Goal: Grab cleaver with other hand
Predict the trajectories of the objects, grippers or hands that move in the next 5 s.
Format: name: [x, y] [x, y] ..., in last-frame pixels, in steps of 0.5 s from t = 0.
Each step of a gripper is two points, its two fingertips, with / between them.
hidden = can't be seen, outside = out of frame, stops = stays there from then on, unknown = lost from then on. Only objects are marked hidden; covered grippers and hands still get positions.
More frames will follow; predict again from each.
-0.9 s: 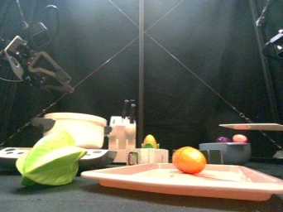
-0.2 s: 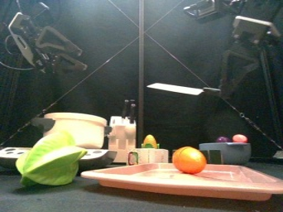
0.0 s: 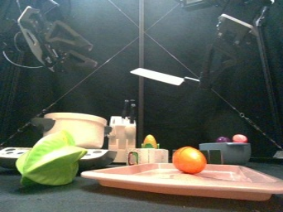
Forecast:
cleaver with black handle: [165, 78] [149, 66] [145, 70] [143, 76] [141, 77] [139, 79] [138, 81] [133, 85] [132, 78] [132, 75] [132, 75]
robot's left gripper: [89, 59]/[81, 40] [108, 57]/[105, 36] [118, 63]/[118, 43] [119, 63]/[120, 52] [120, 62]/[120, 51] [119, 62]/[120, 53] [118, 63]/[119, 54] [114, 67]/[114, 57] [112, 60]/[109, 53] [111, 55]/[107, 47] [111, 55]/[107, 48]
robot's right gripper: [203, 81]/[206, 80] [183, 73]/[186, 71] [180, 77]/[182, 74] [177, 80]/[180, 76] [174, 84]/[177, 80] [169, 84]/[175, 78] [167, 82]/[174, 77] [171, 73]/[178, 70] [182, 59]/[185, 68] [189, 43]/[189, 67] [186, 49]/[191, 73]

